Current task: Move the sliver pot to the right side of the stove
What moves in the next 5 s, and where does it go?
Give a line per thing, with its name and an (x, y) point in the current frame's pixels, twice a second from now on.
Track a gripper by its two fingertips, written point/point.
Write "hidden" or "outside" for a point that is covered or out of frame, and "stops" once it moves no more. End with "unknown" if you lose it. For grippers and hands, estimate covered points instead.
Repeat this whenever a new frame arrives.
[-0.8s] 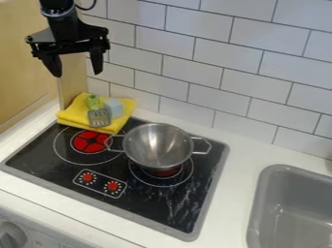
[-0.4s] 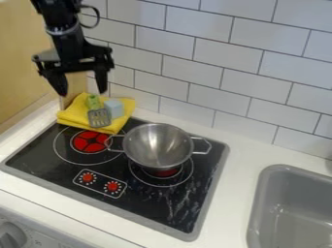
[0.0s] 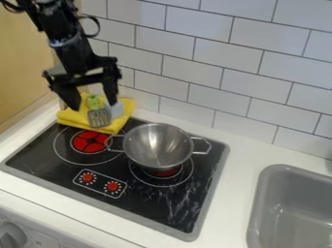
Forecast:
silver pot: (158, 147) (158, 147) (158, 147) (156, 144) (155, 140) (156, 135) (157, 131) (175, 122) (225, 151) (237, 189) (237, 196)
black robot gripper: (76, 110)/(113, 105) (93, 140)/(125, 134) (99, 149)/(130, 144) (109, 147)/(128, 144) (116, 148)/(126, 145) (120, 143)/(128, 141) (123, 138)/(130, 136) (140, 131)/(145, 128) (186, 155)/(192, 153) (199, 188)/(205, 187) (199, 197)/(205, 196)

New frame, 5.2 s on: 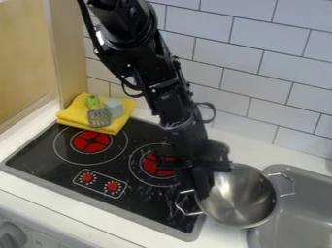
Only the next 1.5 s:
black robot gripper: (198, 198)/(204, 197) (185, 191)/(216, 191) (169, 163)/(212, 167) (143, 126)/(186, 123)

